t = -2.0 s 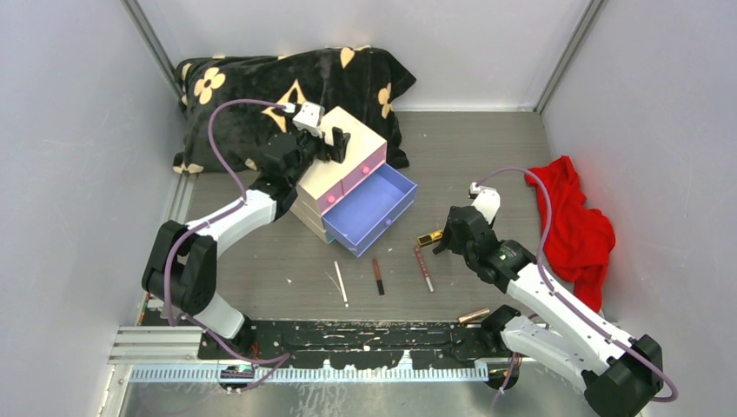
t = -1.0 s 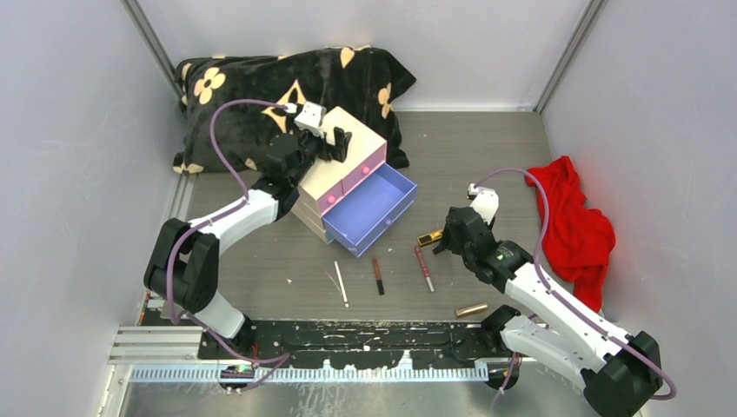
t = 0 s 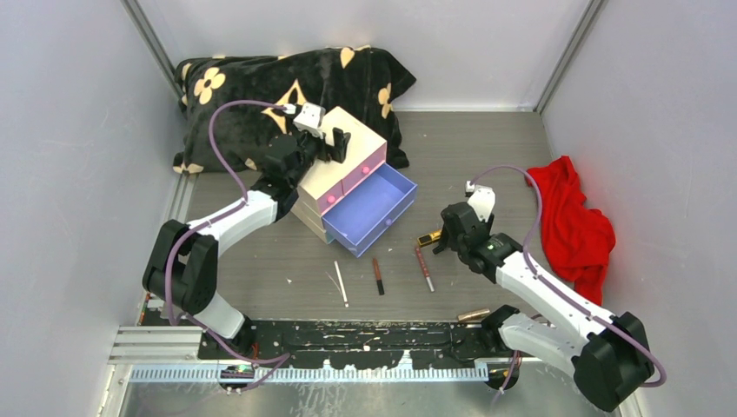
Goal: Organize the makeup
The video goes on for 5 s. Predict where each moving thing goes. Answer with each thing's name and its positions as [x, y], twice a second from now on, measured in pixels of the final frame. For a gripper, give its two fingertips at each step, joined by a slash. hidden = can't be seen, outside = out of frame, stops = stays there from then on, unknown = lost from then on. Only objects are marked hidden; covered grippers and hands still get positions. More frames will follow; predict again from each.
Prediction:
robot's left gripper: [317, 127]/[348, 137] [317, 127]/[348, 137] [317, 127]/[348, 137] [317, 127]/[348, 137] [319, 125]/[350, 135] [319, 124]/[350, 135] [316, 124]/[347, 137] [316, 133]/[344, 151] [348, 154]/[370, 187] [381, 228]/[390, 268] [425, 265]/[430, 304]
robot's right gripper: [449, 232]/[471, 237] [448, 231]/[469, 236] [447, 233]/[469, 238] [450, 234]/[473, 239] [452, 228]/[474, 234] [451, 246]/[471, 254] [450, 250]/[470, 258] [450, 246]/[470, 255] [443, 223]/[464, 232] [447, 199]/[467, 210] [444, 193]/[464, 204]

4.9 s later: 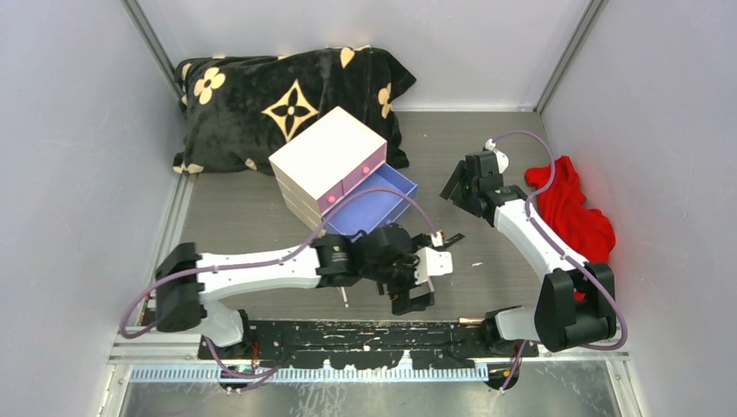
rose-gold makeup tube: [474, 320] [474, 320] [474, 320] [474, 320] [474, 320] [474, 320] [472, 318] [463, 306] [451, 292] [433, 243] [416, 188]
robot's left gripper: [423, 265]/[426, 305] [448, 274]/[456, 311] [456, 287]/[465, 323] [458, 295]/[467, 330] [467, 298]/[475, 331] [473, 308]/[476, 323] [474, 312]/[476, 319] [468, 305]/[469, 308] [452, 287]/[453, 291] [426, 235]/[428, 239] [393, 192]/[396, 196]
robot's right gripper: [444, 194]/[464, 204] [448, 191]/[468, 201] [450, 191]/[471, 200] [454, 191]/[474, 200] [456, 191]/[477, 200] [457, 191]/[477, 200] [457, 190]/[477, 199] [457, 190]/[478, 199] [456, 192]/[476, 201] [453, 195]/[473, 204] [451, 198]/[470, 208]

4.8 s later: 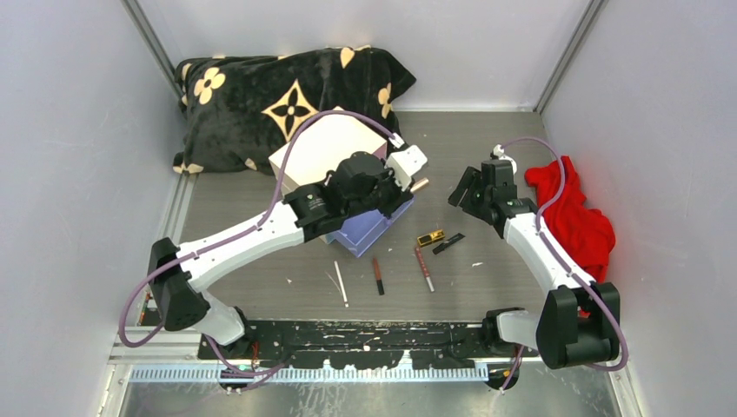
rose-gold makeup tube: [416, 188] hidden [366, 222] hidden hidden hidden hidden hidden hidden hidden hidden
slim black makeup tube: [448, 243] [448, 243] [448, 243] [448, 243] [448, 243] [448, 243] [448, 243] [449, 243] [450, 240] [437, 202] [382, 189]
robot's left gripper: [408, 187]/[411, 191] [369, 199]/[373, 202] [357, 197]/[372, 207] [358, 190]/[379, 206] [364, 191]/[385, 208] [366, 195]/[385, 213] [363, 196]/[382, 215] [362, 200]/[381, 219] [361, 200]/[380, 220] [351, 194]/[372, 212] [341, 193]/[363, 209]
robot's right gripper: [451, 198]/[471, 207] [450, 202]/[469, 211] [450, 204]/[469, 213] [449, 213]/[466, 221] [435, 237]/[452, 244] [447, 239]/[463, 249] [452, 240]/[467, 250] [451, 237]/[461, 244] [457, 233]/[458, 234] [440, 188]/[440, 188] [380, 177]/[381, 178]

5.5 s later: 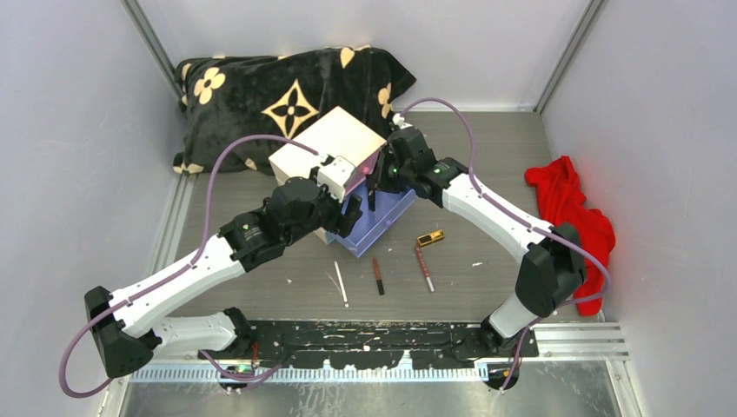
black and gold lipstick: [431, 238] [431, 238] [431, 238] [431, 238] [431, 238] [430, 239] [428, 240] [430, 231] [437, 187] [397, 182] [379, 190]
robot's right gripper: [367, 184]/[372, 185] [366, 186]/[376, 186] [418, 200]/[431, 201] [430, 235]/[452, 242] [419, 225]/[437, 236] [423, 232]/[440, 243] [427, 235]/[439, 243] [434, 233]/[441, 237] [437, 175]/[445, 178] [389, 173]/[397, 174] [371, 183]/[378, 184]

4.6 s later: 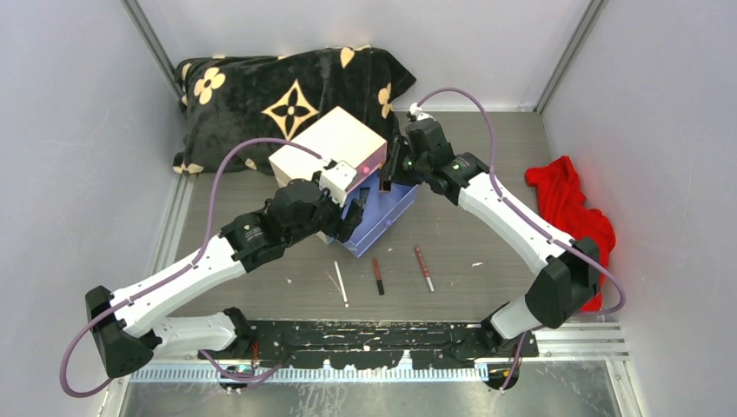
black and gold lipstick: [386, 181] [377, 193] [378, 198] [375, 205] [375, 205] [375, 205] [375, 205] [374, 202] [370, 198] [364, 193] [355, 186]
organizer with pink and blue drawers: [341, 181] [341, 181] [341, 181] [341, 181] [341, 181] [341, 181] [341, 181] [339, 180] [334, 177] [328, 174] [320, 171]
robot's left gripper: [339, 199]/[361, 216] [336, 198]/[359, 215] [335, 198]/[358, 215] [334, 196]/[357, 213] [341, 173]/[365, 190] [336, 166]/[360, 179] [338, 164]/[362, 177] [337, 167]/[360, 179] [337, 169]/[360, 180] [336, 167]/[359, 178] [331, 165]/[355, 175]
robot's right gripper: [381, 173]/[389, 175] [371, 186]/[378, 187] [371, 192]/[381, 193] [373, 193]/[386, 193] [398, 186]/[402, 186] [411, 221]/[411, 221] [402, 217]/[402, 217] [397, 210]/[397, 210] [393, 203]/[393, 203] [385, 198]/[385, 198] [379, 189]/[379, 189]

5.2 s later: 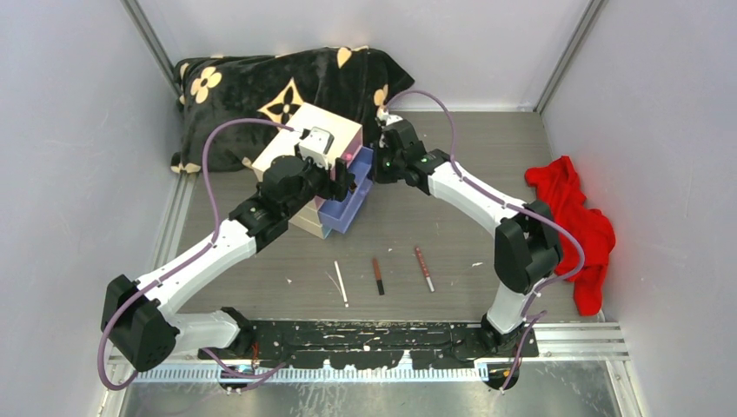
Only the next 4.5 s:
robot's right gripper: [368, 176]/[368, 176] [364, 171]/[364, 171] [366, 183]/[366, 183] [359, 186]/[359, 186] [350, 168]/[350, 168] [355, 185]/[364, 182] [357, 213]/[366, 207] [346, 201]/[354, 195] [345, 205]/[349, 202] [351, 207]/[352, 205]

